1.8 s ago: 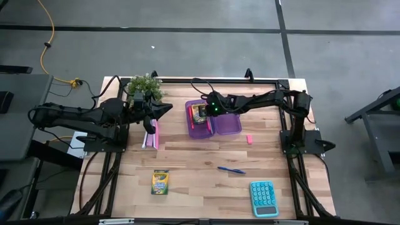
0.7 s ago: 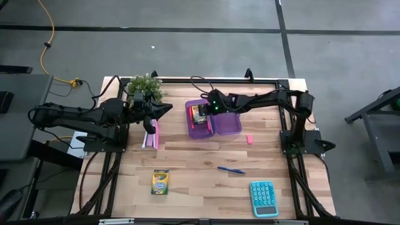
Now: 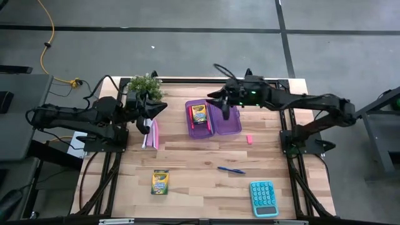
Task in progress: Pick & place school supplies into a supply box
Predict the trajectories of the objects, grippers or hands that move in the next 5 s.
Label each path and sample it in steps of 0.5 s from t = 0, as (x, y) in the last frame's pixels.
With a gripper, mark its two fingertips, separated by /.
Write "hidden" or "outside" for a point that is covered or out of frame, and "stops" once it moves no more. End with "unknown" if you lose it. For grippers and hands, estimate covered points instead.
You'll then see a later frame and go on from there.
yellow and green crayon box: (160, 182) (160, 182) (160, 182) (160, 182) (160, 182) (160, 182) (160, 182) (162, 181) (169, 157) (178, 125) (190, 116)
robot's left gripper: (167, 104)/(167, 104) (167, 104)/(167, 104) (167, 103)/(167, 105) (164, 142)/(162, 148) (145, 174)/(151, 176) (147, 181)/(154, 184) (151, 181)/(156, 183) (155, 181)/(155, 182) (162, 153)/(162, 153) (174, 116)/(174, 116) (182, 115)/(182, 115)
robot's right gripper: (206, 101)/(207, 97) (210, 108)/(209, 103) (210, 108)/(209, 102) (209, 108)/(210, 102) (210, 107)/(210, 102) (210, 103)/(210, 98) (210, 103)/(210, 98) (210, 102)/(211, 97) (211, 109)/(211, 104) (212, 119)/(212, 114) (212, 112)/(212, 107)

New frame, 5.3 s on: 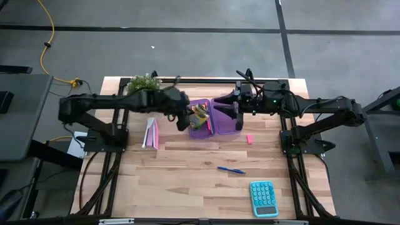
yellow and green crayon box: (198, 116) (201, 123) (202, 127) (201, 128) (201, 129) (200, 129) (200, 131) stops
robot's left gripper: (193, 113)/(193, 113) (200, 119)/(200, 119) (198, 123)/(198, 123) (200, 123)/(200, 123) (199, 120)/(199, 124) (194, 100)/(195, 105) (182, 109)/(182, 109) (178, 112)/(178, 112) stops
robot's right gripper: (214, 107)/(214, 102) (214, 105)/(215, 100) (214, 105)/(215, 100) (214, 105)/(215, 100) (214, 105)/(215, 100) (214, 105)/(215, 100) (206, 108)/(207, 105) (203, 120)/(203, 119) (202, 127)/(202, 127) (201, 129)/(201, 129) (201, 123)/(201, 123)

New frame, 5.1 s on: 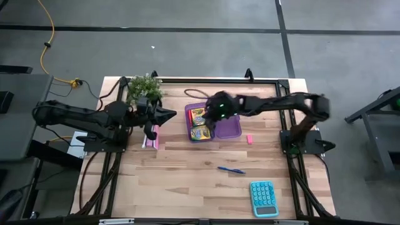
blue pen: (231, 170) (231, 170) (231, 170) (231, 170) (231, 170) (231, 170) (231, 170) (231, 170) (231, 170) (231, 165) (231, 149)
robot's left gripper: (177, 113)/(177, 113) (164, 110)/(164, 110) (165, 111)/(165, 111) stops
robot's right gripper: (202, 119)/(202, 119) (210, 116)/(210, 116) (209, 121)/(209, 121) (209, 123)/(209, 123) (238, 168)/(238, 161) (234, 175)/(236, 167) (230, 174)/(232, 166) (230, 175)/(231, 167) (232, 170)/(232, 169) (231, 164)/(231, 164) (231, 150)/(231, 150)

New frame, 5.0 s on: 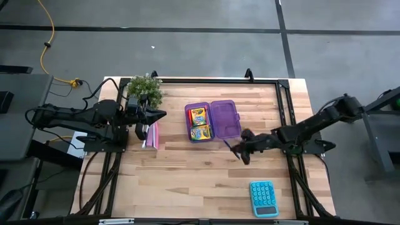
blue pen: (231, 149) (216, 117) (214, 116) (207, 121) (198, 128) (197, 129) (195, 128) (187, 126) (173, 122) (181, 115) (187, 118)
robot's left gripper: (166, 113)/(166, 113) (174, 114)/(174, 114) (179, 116)/(179, 116) (187, 116)/(187, 118) (199, 123)/(197, 131) (200, 124)/(199, 130) (200, 127)/(199, 127) (189, 120)/(189, 121) (172, 116)/(172, 117) (181, 110)/(182, 111) (190, 108)/(190, 108)
robot's right gripper: (231, 150)/(231, 150) (215, 118)/(215, 118) (213, 117)/(213, 117) (207, 121)/(207, 121) (198, 129)/(198, 129) (197, 130)/(197, 130) (197, 130)/(197, 130) (205, 125)/(204, 119) (220, 123)/(221, 115) stops

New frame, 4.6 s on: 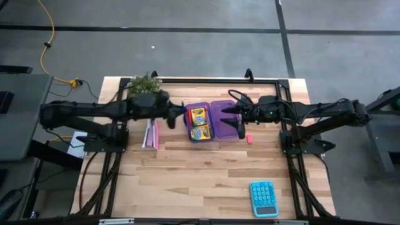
blue pen: (184, 114) (188, 119) (188, 123) stops
robot's left gripper: (186, 108)/(186, 109) (190, 108)/(191, 108) (188, 111)/(189, 111) (188, 111)/(189, 111) (186, 112)/(188, 112) (192, 103)/(195, 103) (187, 101)/(186, 104) (176, 109)/(177, 114) stops
robot's right gripper: (220, 120)/(222, 112) (221, 120)/(222, 113) (221, 120)/(222, 113) (221, 121)/(222, 113) (221, 121)/(222, 113) (220, 120)/(221, 112) (219, 117)/(220, 109) (219, 116)/(220, 108) (231, 119)/(235, 115) (251, 140)/(257, 139) (248, 139)/(255, 138)

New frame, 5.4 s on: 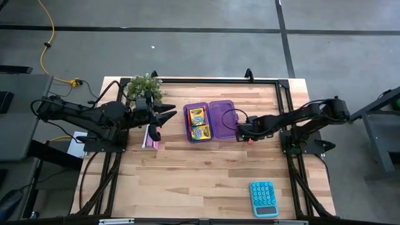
pink eraser: (249, 139) hidden hidden hidden (226, 113) (226, 115) (211, 110) (205, 113) (206, 116) stops
robot's right gripper: (246, 137)/(253, 136) (247, 139)/(253, 138) (250, 139)/(252, 139) (252, 137)/(254, 136) (227, 119)/(227, 118) (225, 116)/(225, 114) (209, 110)/(210, 108) (205, 112)/(207, 111) (206, 116)/(208, 115) (205, 116)/(209, 115) (212, 107)/(216, 104)

